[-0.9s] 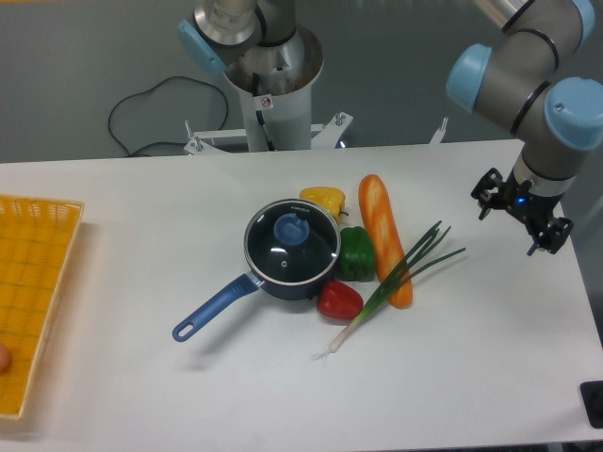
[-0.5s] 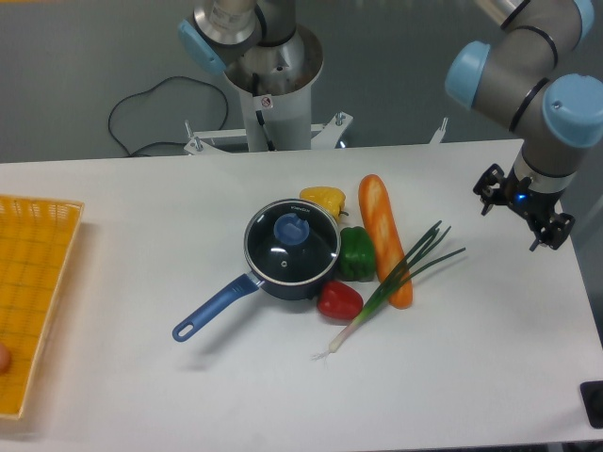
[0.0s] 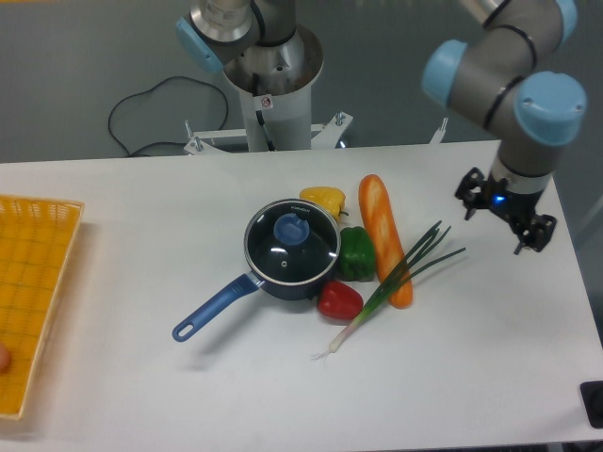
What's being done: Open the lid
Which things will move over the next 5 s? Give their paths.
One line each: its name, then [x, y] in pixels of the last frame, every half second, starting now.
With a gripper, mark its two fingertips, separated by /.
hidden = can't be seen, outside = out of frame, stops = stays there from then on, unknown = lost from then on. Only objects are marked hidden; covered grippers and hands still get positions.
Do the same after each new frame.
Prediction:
gripper: [523, 251]/[476, 220] [460, 220]/[415, 193] [391, 215]/[348, 188] [339, 213]/[298, 187] [324, 215]/[282, 192] [321, 218]/[280, 195] [312, 230]/[272, 207] [312, 237]/[272, 213] [311, 239]/[271, 214] [310, 242]/[273, 219] [306, 241]/[278, 223]

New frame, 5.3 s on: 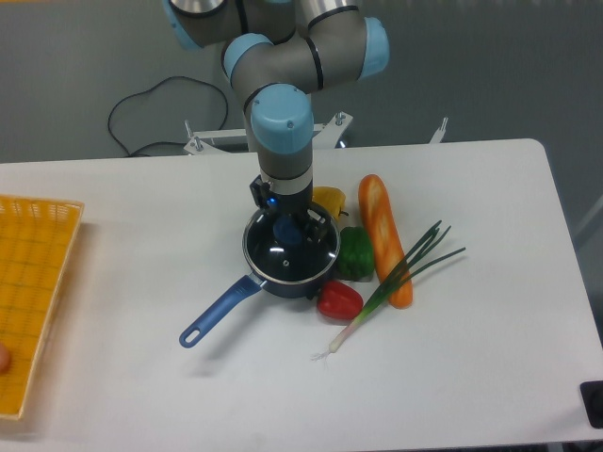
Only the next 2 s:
glass lid with blue knob: [292, 240] [296, 242] [305, 244] [328, 258] [354, 279]
gripper: [306, 240]/[281, 224] [310, 241]/[285, 226] [316, 241]/[291, 226] [343, 251]/[317, 234] [370, 283]/[343, 266]

